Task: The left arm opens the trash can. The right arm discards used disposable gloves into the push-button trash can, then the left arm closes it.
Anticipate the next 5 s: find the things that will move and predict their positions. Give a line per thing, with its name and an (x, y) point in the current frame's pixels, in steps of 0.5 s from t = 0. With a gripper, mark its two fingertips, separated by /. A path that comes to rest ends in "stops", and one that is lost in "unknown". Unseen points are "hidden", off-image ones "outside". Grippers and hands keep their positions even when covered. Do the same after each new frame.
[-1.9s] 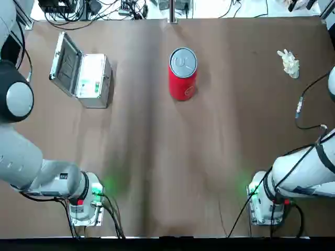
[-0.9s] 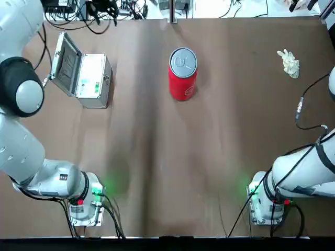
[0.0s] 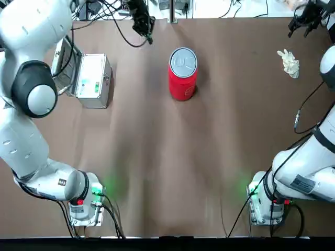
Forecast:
white disposable glove: (289, 64) (289, 64) (289, 64) (290, 64) (291, 61) (289, 53) (289, 42) (282, 32) (256, 32) (229, 37) (207, 48)
left gripper: (150, 44)/(152, 42) (171, 52)/(172, 50) (188, 58)/(190, 57) (191, 63)/(192, 61) (191, 65)/(193, 64) (191, 65)/(193, 63) (190, 61)/(192, 60) (185, 52)/(187, 51) (175, 44)/(177, 42) (149, 28)/(161, 26) outside
right gripper: (289, 37)/(305, 37) (287, 51)/(300, 50) (284, 63)/(296, 61) (286, 65)/(296, 64) (288, 60)/(291, 60) (288, 50)/(291, 50) (289, 37)/(292, 37) (283, 25)/(285, 25) (257, 24)/(260, 25) (229, 29)/(232, 30) (206, 41)/(209, 41)

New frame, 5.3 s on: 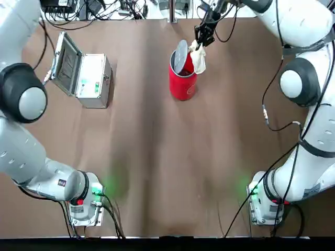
white disposable glove: (197, 56) (195, 58) (193, 60) (191, 61) (190, 62) (189, 63) hidden hidden hidden hidden hidden
left gripper: outside outside outside outside outside outside outside outside outside (136, 33)/(140, 32) (160, 44)/(162, 42)
right gripper: (196, 50)/(199, 50) (194, 51)/(196, 52) (191, 53)/(194, 53) (188, 54)/(192, 55) (188, 54)/(192, 55) (186, 54)/(191, 57) (184, 53)/(192, 59) (193, 43)/(202, 50) (216, 30)/(224, 36) (242, 22)/(252, 26) (254, 16)/(266, 18)

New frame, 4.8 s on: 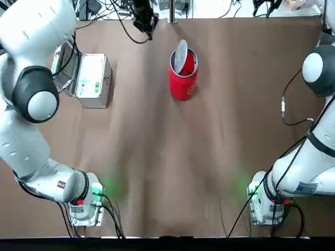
left gripper: (150, 40)/(152, 39) (174, 48)/(175, 47) (181, 48)/(183, 46) (186, 52)/(187, 50) (189, 57)/(191, 55) (189, 61)/(191, 59) (189, 64)/(191, 63) (189, 67)/(191, 65) stops

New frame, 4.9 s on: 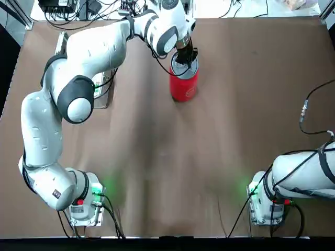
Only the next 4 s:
left gripper: (189, 68)/(191, 67) (189, 68)/(191, 67) (189, 68)/(191, 66) (188, 67)/(190, 65) (171, 55)/(178, 54) (153, 44)/(166, 42) (129, 29)/(146, 29) (110, 19)/(129, 19) outside

